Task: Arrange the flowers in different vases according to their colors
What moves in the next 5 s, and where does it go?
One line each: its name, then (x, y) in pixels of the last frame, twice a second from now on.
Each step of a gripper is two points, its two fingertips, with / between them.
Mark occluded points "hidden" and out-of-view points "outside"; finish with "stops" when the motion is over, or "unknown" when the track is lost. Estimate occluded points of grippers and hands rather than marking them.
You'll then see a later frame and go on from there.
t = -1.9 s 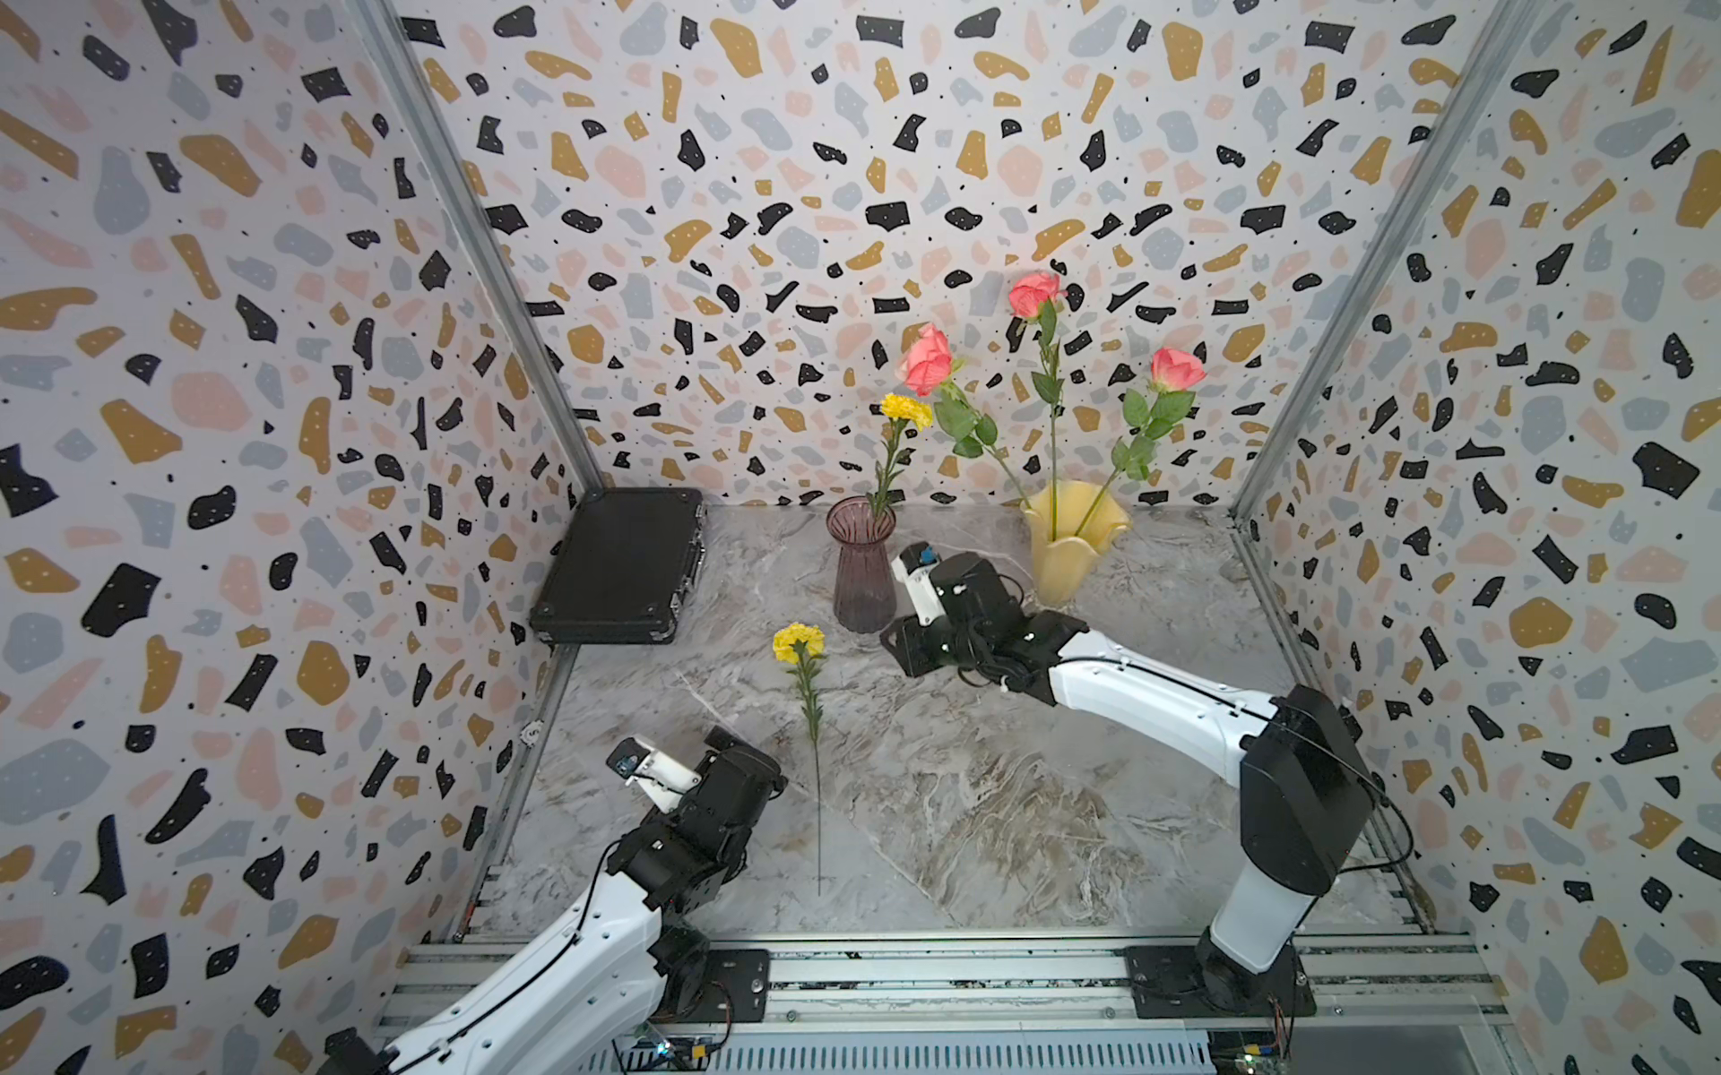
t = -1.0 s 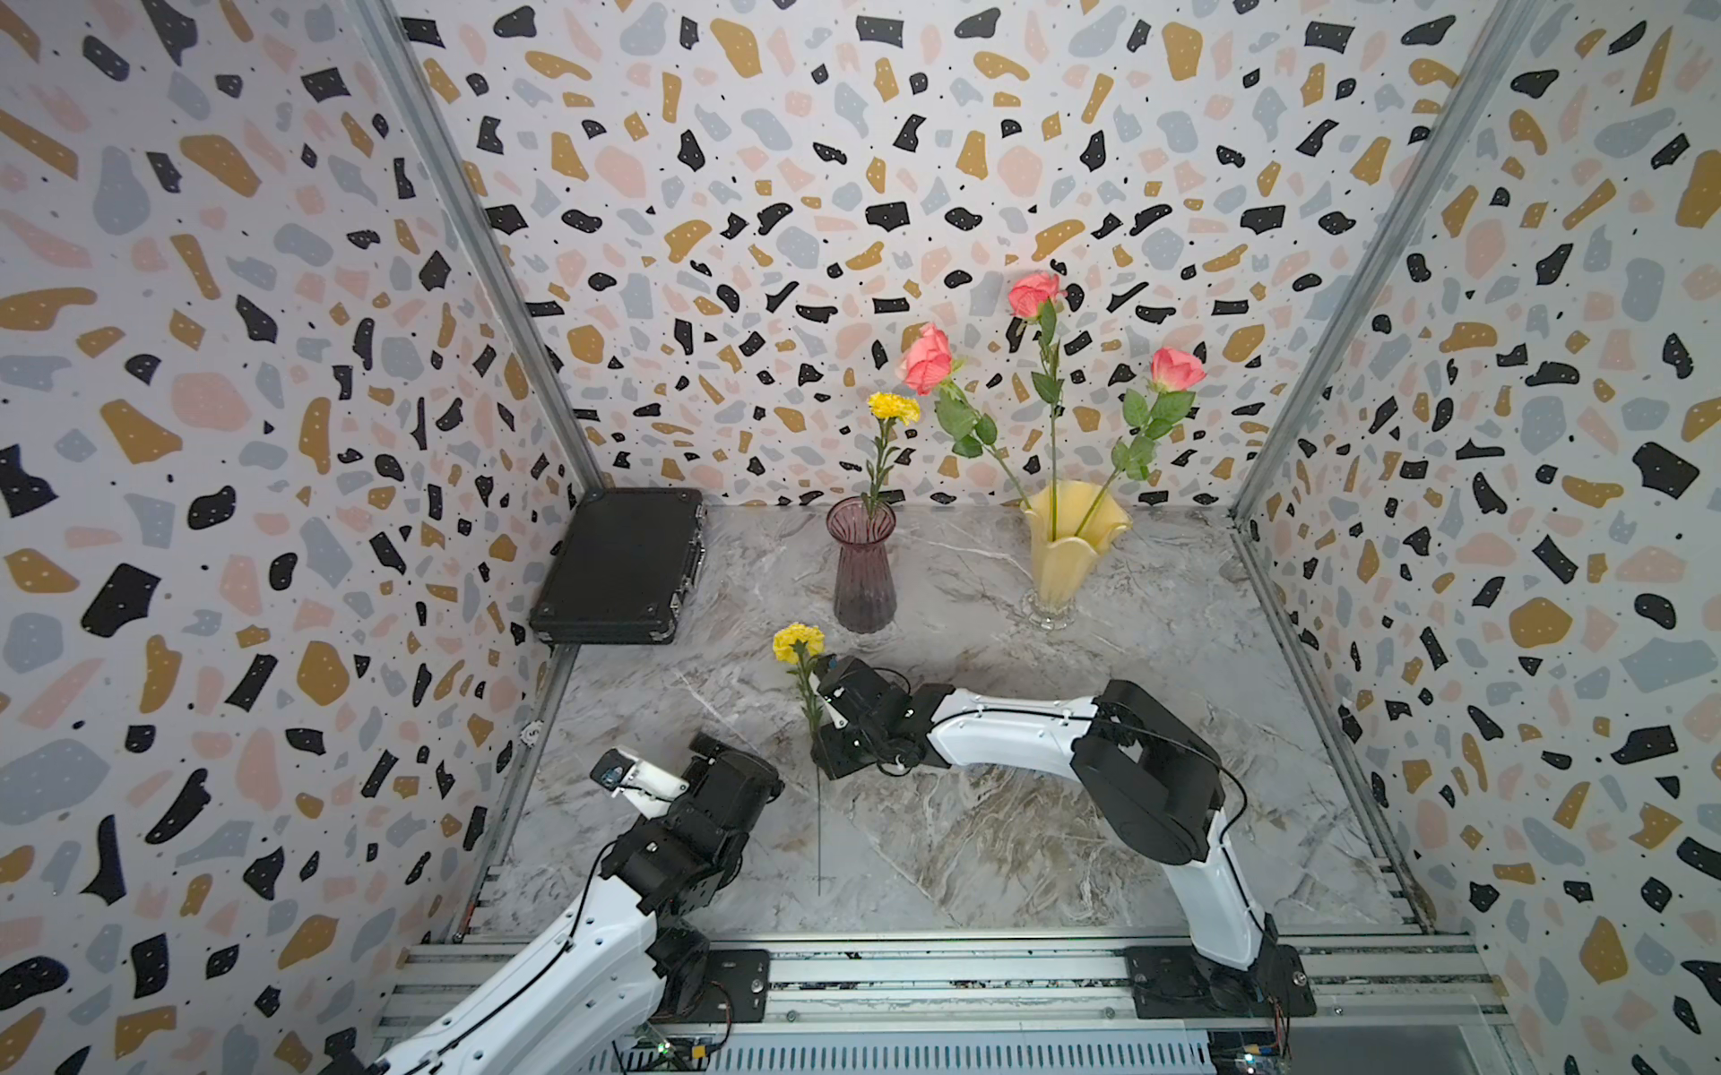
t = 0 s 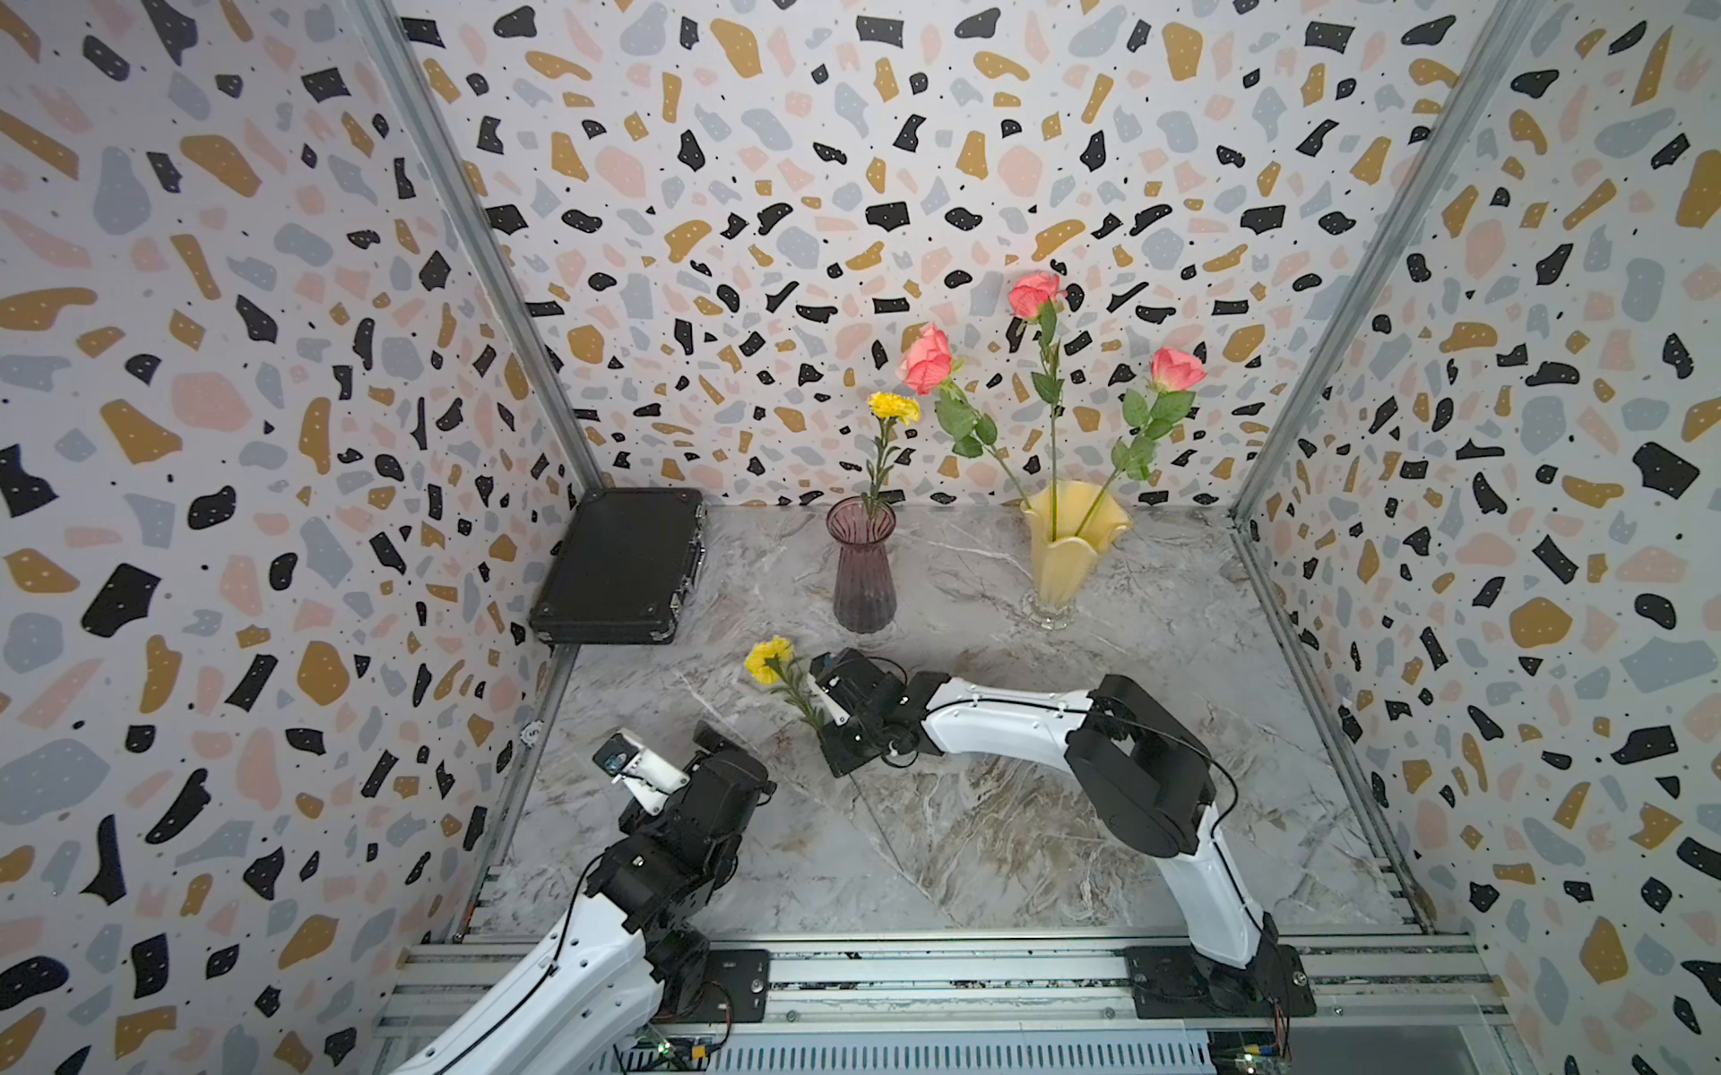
yellow flower: (817, 726) (920, 669) (962, 638) (923, 570) (874, 493) (842, 415) (826, 399) (853, 484) (879, 495) (893, 497) (895, 497)
robot's left gripper: (653, 781)/(706, 726) (783, 725)/(845, 708) (810, 691)/(875, 690) (803, 677)/(872, 685) (809, 682)/(877, 695) (823, 682)/(889, 700) (831, 687)/(896, 707) (820, 683)/(887, 698) (794, 679)/(864, 684) (775, 687)/(845, 684) (784, 691)/(853, 689)
robot's right gripper: (832, 747)/(832, 747) (944, 707)/(944, 707) (985, 675)/(986, 674) (964, 666)/(964, 665) (889, 500)/(889, 500) (848, 382)/(848, 382) (830, 434)/(831, 433) (827, 463)/(848, 450) (886, 505)/(914, 484) (989, 696)/(1019, 681) (997, 672)/(1059, 655)

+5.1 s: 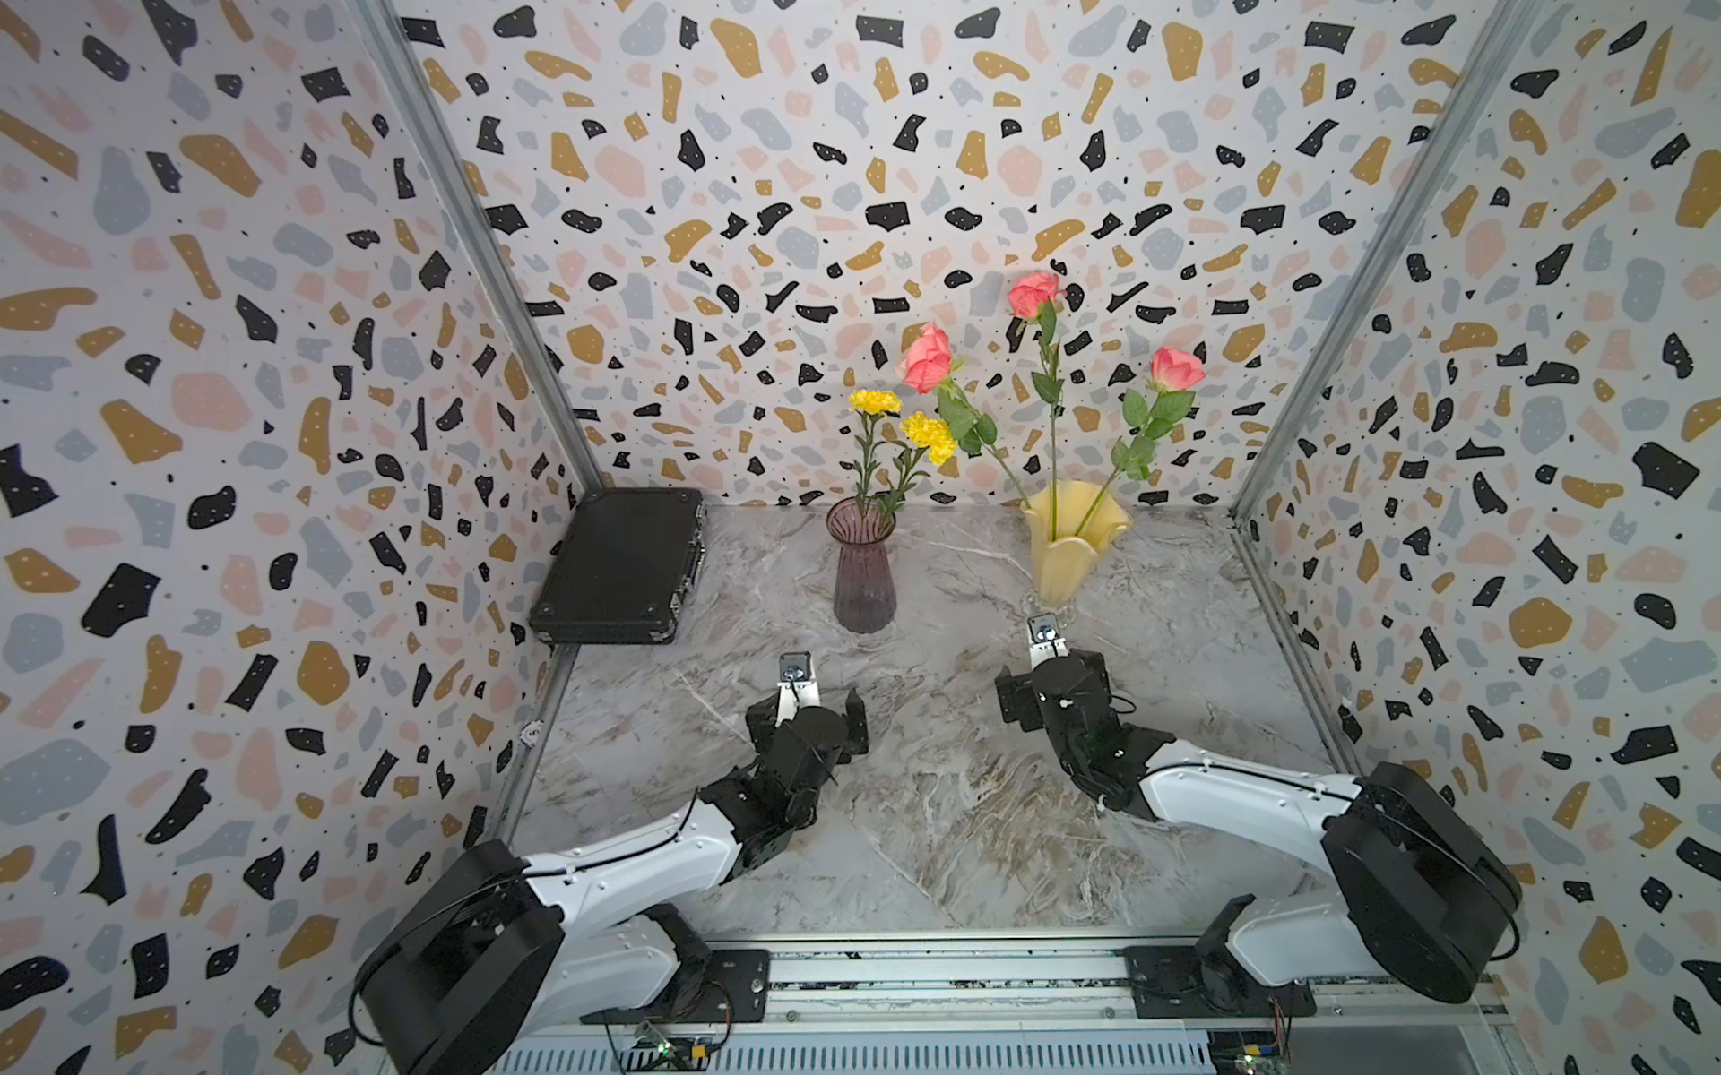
robot's left gripper: (785, 692)/(854, 691) (802, 691)/(869, 693) (829, 724)/(891, 718) (809, 705)/(878, 706) (795, 746)/(859, 744) (802, 750)/(865, 745) (804, 745)/(867, 736) (743, 629)/(817, 629) (682, 644)/(753, 646) (669, 667)/(738, 664) (684, 663)/(752, 664)
robot's right gripper: (1008, 669)/(1072, 653) (999, 675)/(1062, 656) (983, 683)/(1045, 661) (1033, 652)/(1099, 625) (1129, 683)/(1196, 665) (1152, 671)/(1222, 674) stops

